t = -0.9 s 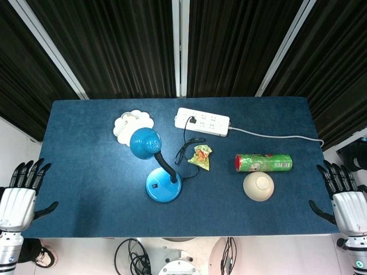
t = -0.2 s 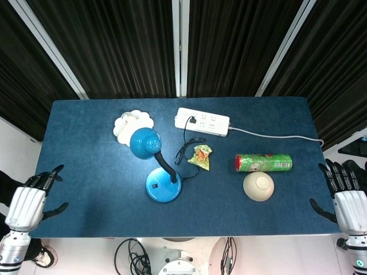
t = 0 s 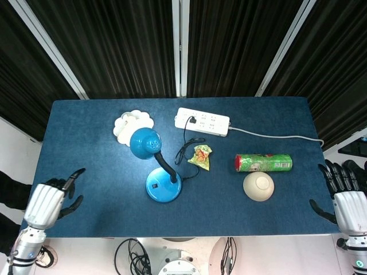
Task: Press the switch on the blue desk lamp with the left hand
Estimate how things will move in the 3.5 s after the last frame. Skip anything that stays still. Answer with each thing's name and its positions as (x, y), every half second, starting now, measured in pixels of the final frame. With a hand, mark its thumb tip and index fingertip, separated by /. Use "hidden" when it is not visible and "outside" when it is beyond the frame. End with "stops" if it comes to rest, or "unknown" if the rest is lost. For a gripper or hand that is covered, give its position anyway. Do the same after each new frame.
left hand: (81, 197)/(84, 170) (120, 205)/(131, 184) (134, 207)/(147, 189) (142, 205)/(155, 187) (142, 202)/(155, 185) (142, 202)/(156, 186) (144, 200)/(157, 186) (132, 192)/(142, 171)
right hand: (311, 201)/(319, 165) (313, 200)/(322, 164) (314, 199)/(325, 164) (317, 199)/(328, 163) (319, 199)/(331, 163) stops

